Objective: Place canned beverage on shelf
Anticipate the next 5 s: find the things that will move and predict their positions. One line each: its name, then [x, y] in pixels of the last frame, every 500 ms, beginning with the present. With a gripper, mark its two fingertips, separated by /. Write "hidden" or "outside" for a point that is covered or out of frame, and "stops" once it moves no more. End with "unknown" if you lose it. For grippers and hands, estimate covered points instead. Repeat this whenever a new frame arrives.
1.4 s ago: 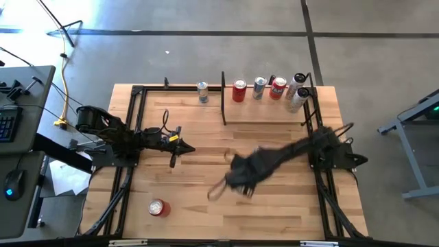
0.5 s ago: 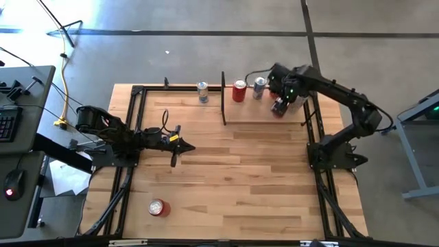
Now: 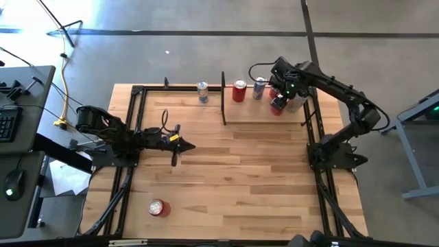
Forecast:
robot's left gripper: [196, 148]/[196, 148] [196, 147]/[196, 147] [197, 146]/[197, 146] [197, 146]/[197, 146] [197, 145]/[197, 145] [201, 125]/[201, 125] [200, 103]/[200, 103] [197, 84]/[199, 87] [197, 79]/[204, 87] stops
robot's right gripper: [278, 104]/[285, 96] [277, 104]/[286, 94] [275, 106]/[284, 96] [276, 106]/[285, 95] [274, 96]/[284, 85] [258, 110]/[262, 99] [247, 130]/[248, 128] [243, 141]/[244, 140] stops

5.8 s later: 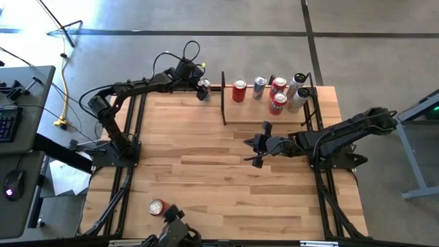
slim silver can: [205, 91] [205, 90] [203, 93] [196, 109] [199, 131] [204, 135] [204, 136] stops
robot's left gripper: [200, 80]/[207, 88] [203, 82]/[209, 89] [202, 84]/[207, 90] [194, 101]/[198, 107] [197, 124]/[201, 131] [201, 127]/[205, 135] [203, 130]/[206, 138] [203, 130]/[207, 139] [204, 127]/[208, 140] [197, 123]/[201, 137] [186, 118]/[191, 130]
robot's right gripper: [244, 141]/[244, 141] [244, 141]/[244, 141] [244, 141]/[244, 141] [240, 144]/[240, 144] [227, 157]/[227, 157] [225, 156]/[225, 156] [226, 156]/[226, 156] [226, 156]/[226, 156] [225, 156]/[225, 156] [216, 156]/[216, 155] [196, 148]/[196, 148]

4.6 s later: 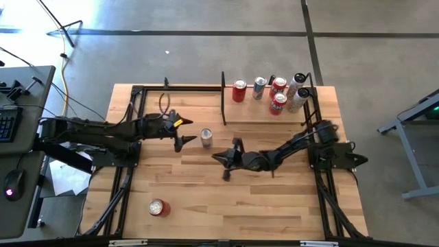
slim silver can: [206, 138] [208, 137] [209, 137] [209, 136] [209, 133] [209, 133] [210, 133] [213, 135] [237, 129] [253, 113] [260, 104]
robot's left gripper: [194, 123]/[197, 137] [187, 117]/[192, 129] [187, 118]/[192, 130] [188, 119]/[193, 130] [189, 122]/[194, 133] stops
robot's right gripper: [212, 155]/[212, 155] [197, 145]/[197, 145] [211, 144]/[211, 144] [210, 147]/[213, 141] [205, 147]/[212, 136] [205, 135]/[212, 124] [204, 133]/[210, 122] [203, 137]/[207, 128] [231, 129]/[237, 119] [249, 112]/[256, 104] [255, 99]/[261, 91]

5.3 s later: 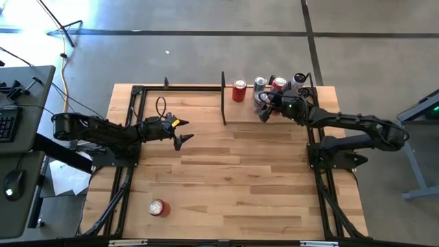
robot's left gripper: [189, 123]/[194, 135] [189, 123]/[194, 135] [189, 123]/[194, 135] [189, 123]/[194, 135] [189, 123]/[194, 135] [189, 123]/[193, 136] [190, 139]/[190, 154] [184, 147]/[183, 163] stops
robot's right gripper: [256, 99]/[262, 92] [257, 97]/[263, 90] [258, 96]/[263, 89] [255, 98]/[261, 89] [255, 97]/[263, 87] [253, 107]/[257, 97] [235, 146]/[235, 145] [205, 186]/[205, 176] [176, 211]/[174, 196] [161, 215]/[160, 199] [160, 214]/[160, 199]

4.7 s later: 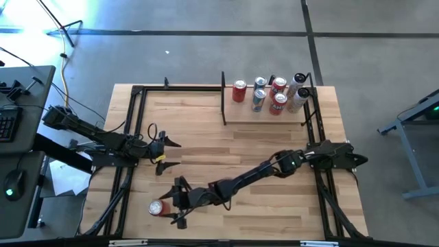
red soda can: [160, 208] [159, 209] [159, 209] [158, 210] [156, 211] [156, 211] [156, 211] [156, 211] [157, 211] [164, 209] [176, 206]
robot's left gripper: [181, 147]/[180, 163] [181, 147]/[181, 163] [181, 147]/[181, 163] [181, 147]/[181, 163] [182, 151]/[180, 166] [181, 160]/[181, 162] [171, 176]/[171, 176] [152, 203]/[152, 203] [140, 219]/[140, 220] [154, 210]/[154, 210] [168, 198]/[168, 198]
robot's right gripper: [159, 215]/[159, 199] [160, 216]/[160, 200] [161, 217]/[159, 202] [161, 215]/[160, 203] [171, 209]/[171, 208] [181, 199]/[181, 199] [210, 185]/[210, 185] [216, 182]/[216, 182] stops

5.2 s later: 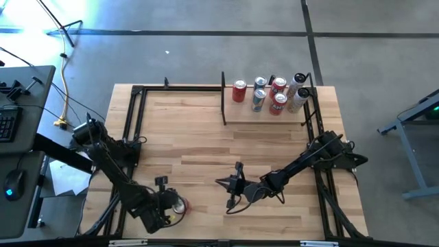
red soda can: [180, 206] [184, 207] [184, 207] [184, 207] [184, 207] [183, 206] [185, 204] [196, 192] [212, 164] [228, 137] [239, 116]
robot's left gripper: [176, 198]/[176, 198] [167, 189]/[167, 189] [164, 182]/[164, 182] [166, 180]/[166, 180] stops
robot's right gripper: [215, 181]/[215, 181] [208, 197]/[208, 193] [189, 208]/[189, 191] [181, 214]/[179, 198] [181, 213]/[180, 197] [180, 213]/[179, 197] [181, 211]/[179, 198] [193, 204]/[191, 190] [207, 192]/[205, 180] [232, 144]/[233, 132] [239, 111]/[240, 101]

